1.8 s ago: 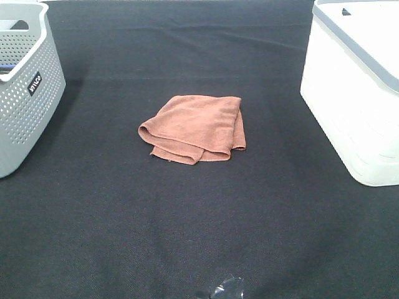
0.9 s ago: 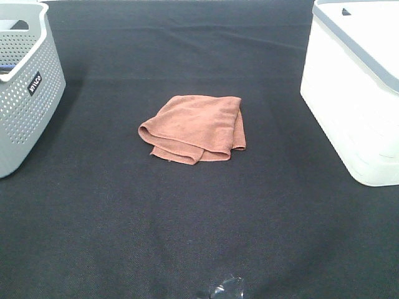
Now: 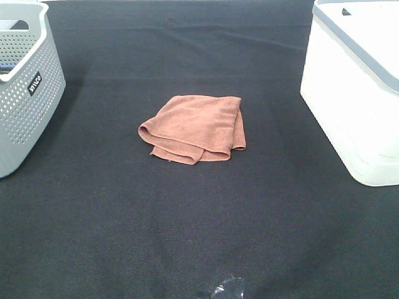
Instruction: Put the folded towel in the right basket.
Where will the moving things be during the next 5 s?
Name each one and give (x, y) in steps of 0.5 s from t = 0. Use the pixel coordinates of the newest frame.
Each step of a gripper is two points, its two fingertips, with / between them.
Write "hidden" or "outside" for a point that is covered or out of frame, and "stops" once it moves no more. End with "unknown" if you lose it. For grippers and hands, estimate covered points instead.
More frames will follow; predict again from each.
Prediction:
black robot gripper: outside outside outside outside outside outside (277, 28)/(334, 45) (234, 58)/(286, 75) (211, 86)/(255, 100) (221, 104)/(262, 116) (219, 110)/(258, 127)

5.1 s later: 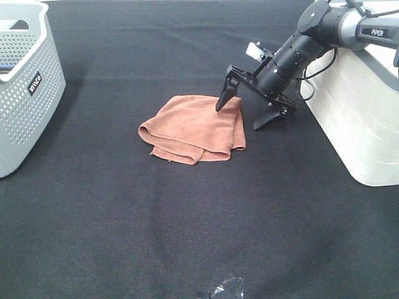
folded orange-brown towel: (196, 128) (190, 129) (182, 131) (179, 95) (181, 16) hidden (386, 25) (391, 45) hidden hidden hidden
black robot gripper: (217, 111)/(255, 129) (192, 117)/(230, 130) (183, 126)/(196, 128) (181, 126)/(191, 127) outside outside outside outside outside outside outside

